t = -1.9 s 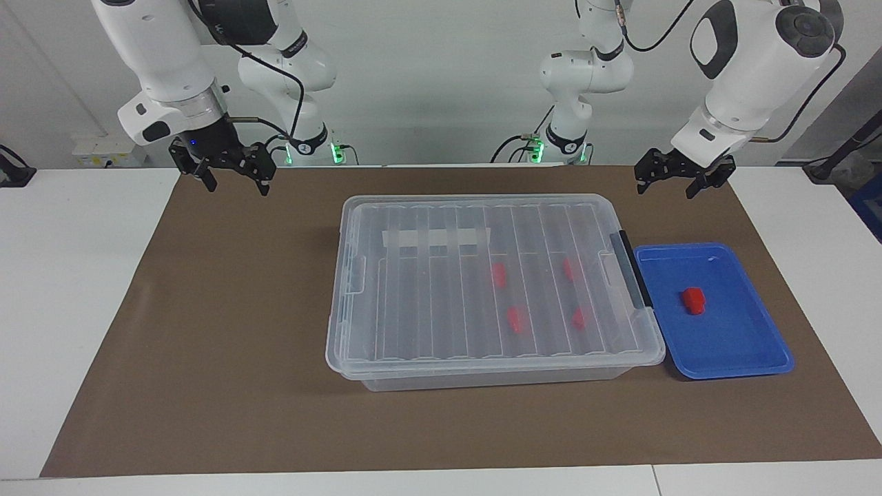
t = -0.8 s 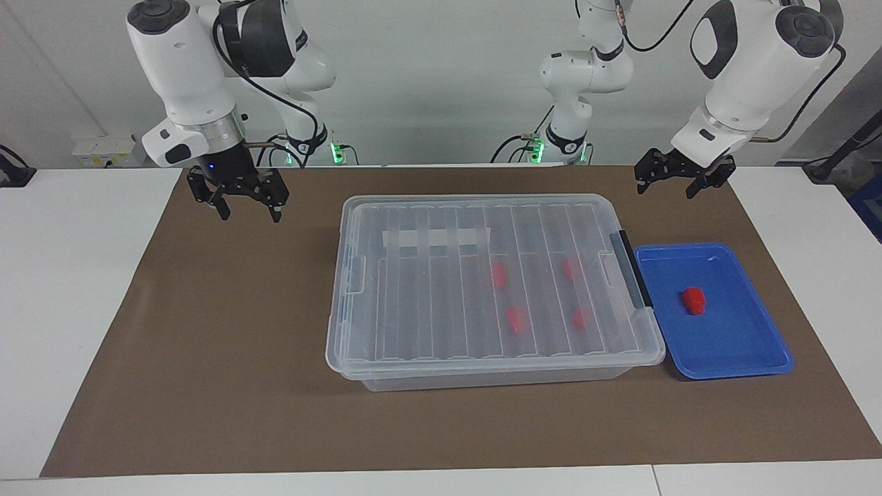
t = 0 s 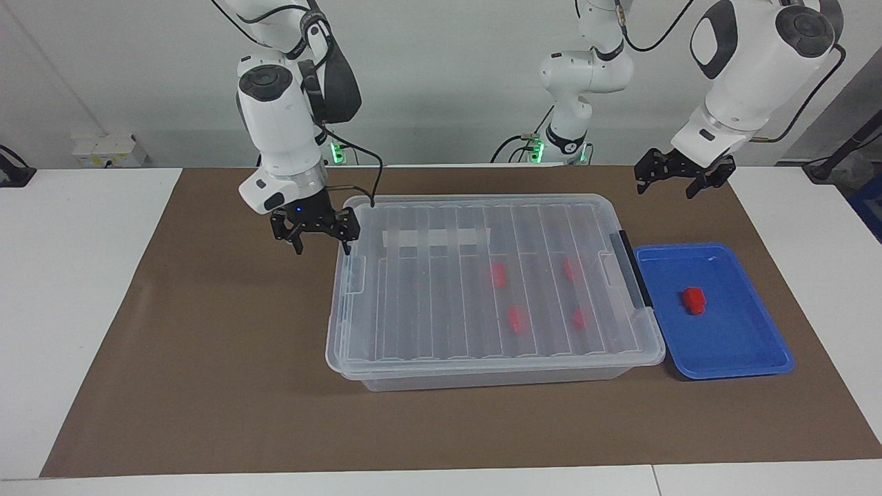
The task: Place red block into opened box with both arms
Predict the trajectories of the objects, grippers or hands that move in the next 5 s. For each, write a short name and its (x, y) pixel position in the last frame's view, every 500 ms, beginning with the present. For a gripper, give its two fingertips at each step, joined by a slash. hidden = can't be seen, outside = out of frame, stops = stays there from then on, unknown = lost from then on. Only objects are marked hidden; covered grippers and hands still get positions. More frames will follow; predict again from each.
clear plastic box lid: (489, 282) (489, 282) (470, 282) (441, 282) (408, 283) (377, 284) (365, 284) stops
robot's left gripper: (644, 190)/(689, 193) (644, 190)/(689, 193) (644, 190)/(689, 193) (644, 190)/(689, 193) (644, 190)/(689, 193) (644, 190)/(689, 193) (644, 190)/(689, 193) (644, 190)/(689, 193) (654, 190)/(700, 192) (706, 210)/(752, 207) (714, 268)/(755, 265)
robot's right gripper: (302, 251)/(346, 252) (301, 252)/(345, 253) (285, 254)/(330, 253) (257, 260)/(302, 255) (223, 264)/(270, 256) (197, 266)/(243, 254) (187, 266)/(234, 253) (193, 246)/(242, 239) (240, 206)/(290, 208) (227, 193)/(278, 196) (195, 193)/(243, 201)

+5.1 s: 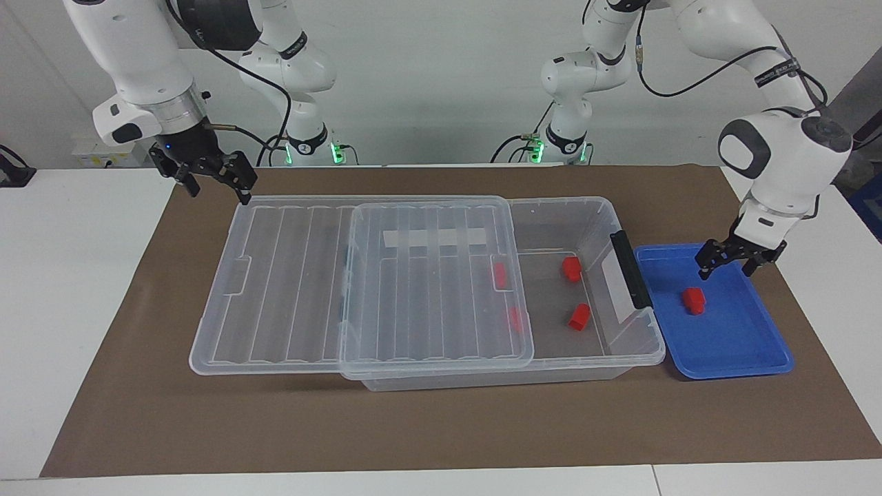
red block: (693, 300) (693, 300) (693, 300) (693, 300) (700, 296) (707, 265) (658, 252) (581, 269) (554, 275) (543, 286) (542, 289)
robot's left gripper: (708, 275)/(749, 271) (687, 294)/(724, 290) (680, 295)/(715, 292) (686, 297)/(701, 296) (688, 294)/(702, 293) (704, 258)/(720, 257) (628, 247)/(642, 242) (564, 273)/(576, 268) (541, 272)/(553, 268) (533, 286)/(544, 282) (532, 289)/(548, 283)
robot's right gripper: (197, 193)/(245, 200) (203, 185)/(252, 191) (202, 176)/(251, 183) (203, 177)/(252, 184) (201, 177)/(250, 184) (208, 177)/(258, 184) (212, 183)/(261, 189) (207, 191)/(255, 197) (221, 220)/(237, 222) (207, 254)/(208, 254) (197, 268)/(197, 268)

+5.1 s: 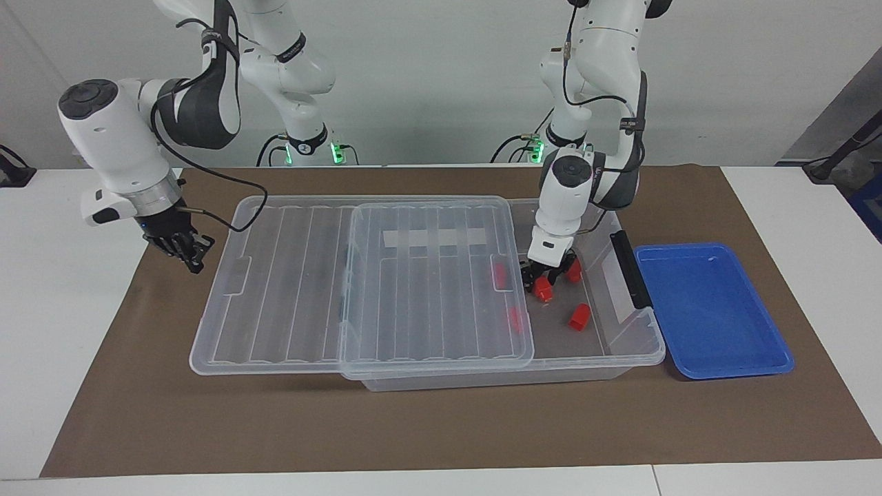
clear plastic box lid: (365, 284) (365, 284) (388, 284) (431, 283) (466, 282) (474, 282) (484, 282) stops
robot's left gripper: (530, 289)/(551, 282) (532, 284)/(564, 273) (577, 244)/(616, 231) (684, 194)/(731, 191) (683, 194)/(731, 192) (675, 202)/(723, 201) (678, 187)/(727, 186) stops
robot's right gripper: (197, 269)/(198, 269) (204, 269)/(205, 270) (231, 270)/(232, 270) (275, 268)/(276, 268) (313, 262)/(313, 262) (320, 260)/(321, 260) (330, 258)/(331, 257) (320, 253)/(320, 253) (269, 233)/(291, 233) (217, 203)/(267, 206) (214, 187)/(263, 192)

